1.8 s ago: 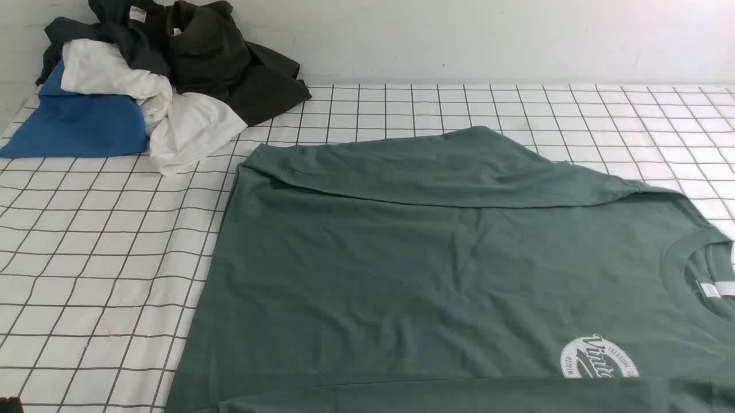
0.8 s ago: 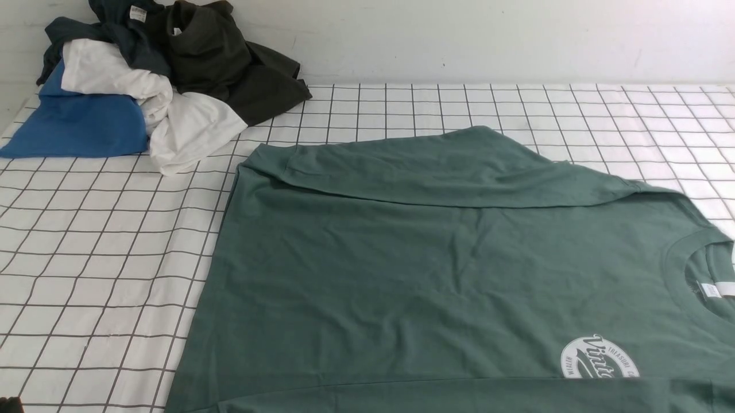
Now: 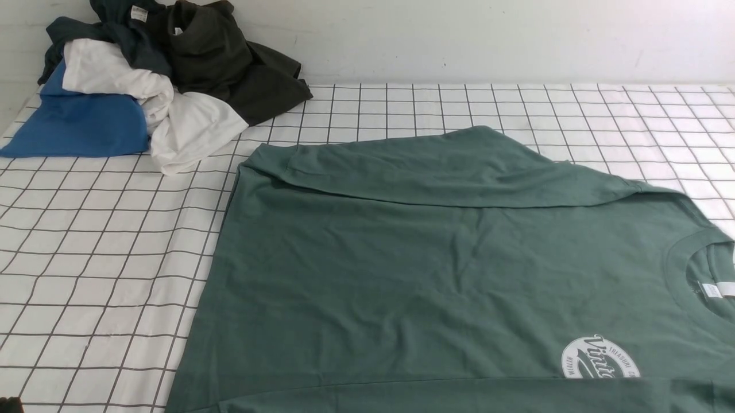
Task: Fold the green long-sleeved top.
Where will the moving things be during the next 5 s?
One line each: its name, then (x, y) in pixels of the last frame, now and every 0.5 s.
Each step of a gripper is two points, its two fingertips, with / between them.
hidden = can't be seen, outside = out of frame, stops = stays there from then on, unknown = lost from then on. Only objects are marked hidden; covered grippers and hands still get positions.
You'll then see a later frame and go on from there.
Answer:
robot's left gripper: (10, 412)/(10, 412) (33, 401)/(33, 401) (51, 384)/(51, 384) (6, 334)/(6, 334) (82, 362)/(85, 364) (171, 403)/outside outside outside (207, 334)/(209, 336) (252, 178)/(254, 180) (252, 199)/(254, 201)
robot's right gripper: outside outside outside outside (725, 262)/(725, 262) (667, 390)/(667, 390) (668, 389)/(668, 389) (668, 389)/(668, 389) (679, 378)/(679, 378) (680, 327)/(680, 327) (682, 332)/(683, 332)

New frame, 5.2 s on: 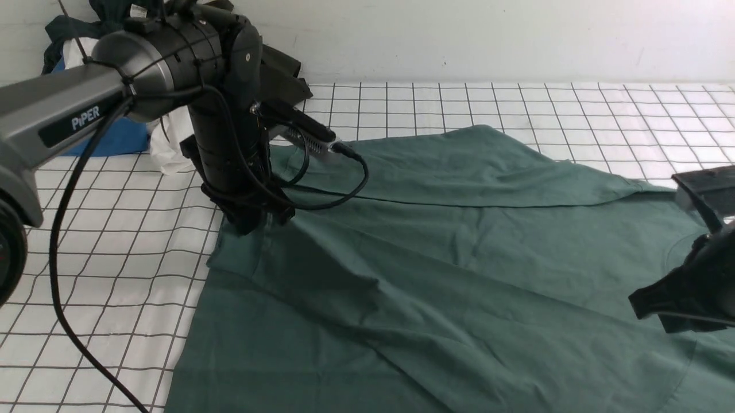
robot's left gripper: (243, 225)/(247, 229) (224, 167)/(263, 179) (248, 147)/(282, 150) (257, 161)/(286, 163) (269, 156)/(271, 157) (254, 110)/(256, 111) (205, 230)/(208, 230) (185, 284)/(217, 299) outside outside outside
robot's right gripper: (669, 323)/(672, 322) (637, 213)/(642, 213) (612, 198)/(616, 197) (611, 199)/(616, 198) (611, 199)/(615, 198) (616, 200)/(621, 199) (644, 190)/(649, 188) (625, 292)/(629, 289) outside stops

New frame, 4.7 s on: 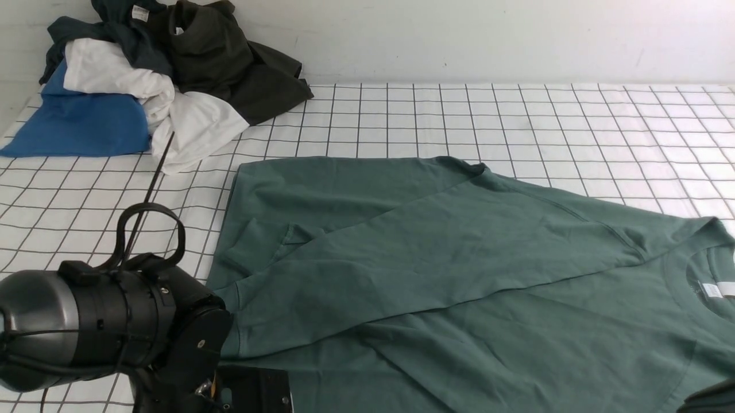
green long-sleeved top: (451, 299) (450, 299) (449, 299) (449, 299) (449, 299) (449, 299) (449, 297) (440, 270) (433, 235) (441, 214) (443, 217)
robot's left gripper: outside outside outside outside outside outside outside (187, 354)/(187, 355) (186, 180)/(187, 181) (220, 142)/(221, 142) (237, 164)/(239, 166)
robot's right gripper: outside outside outside/(710, 387) outside/(687, 389) outside/(717, 394) outside/(676, 409) outside (637, 326)/(638, 325) (620, 173)/(621, 172) (576, 141)/(577, 141) (552, 152)/(555, 149)

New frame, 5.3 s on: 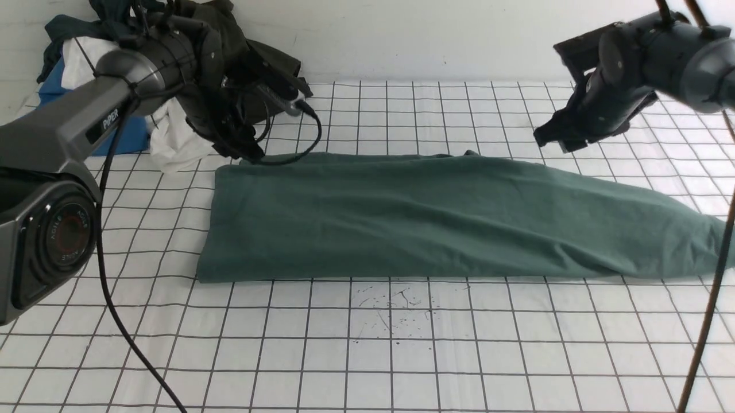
green long-sleeved top: (443, 219) (443, 219) (443, 219) (467, 215) (447, 216) (421, 220) stops
robot's left gripper: (227, 137)/(240, 151) (253, 103)/(265, 109) (303, 187)/(303, 187) (302, 169)/(302, 169) (273, 50)/(273, 50) outside (316, 117)/(316, 117) (219, 107)/(219, 107) (62, 346)/(62, 346) outside outside
robot's right gripper: (564, 146)/(586, 138) (695, 175)/(734, 177) (688, 253)/(733, 262) (729, 211)/(733, 212) (594, 20)/(598, 20) (326, 146)/(345, 143) (510, 13)/outside (728, 91)/(728, 91) outside outside outside

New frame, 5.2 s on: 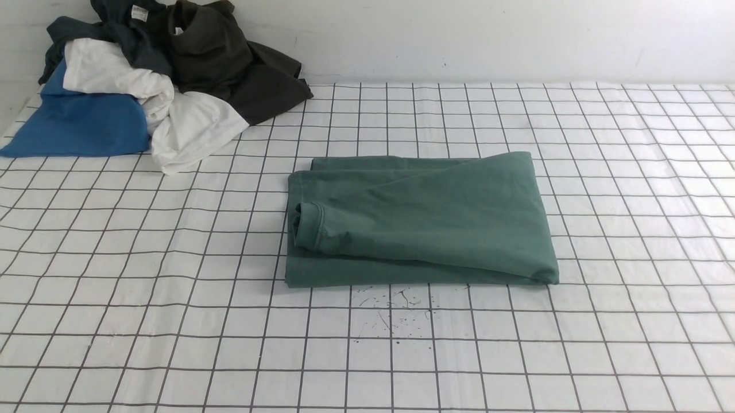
robot's left gripper: outside outside outside outside outside outside outside (6, 408)/(7, 408) stops

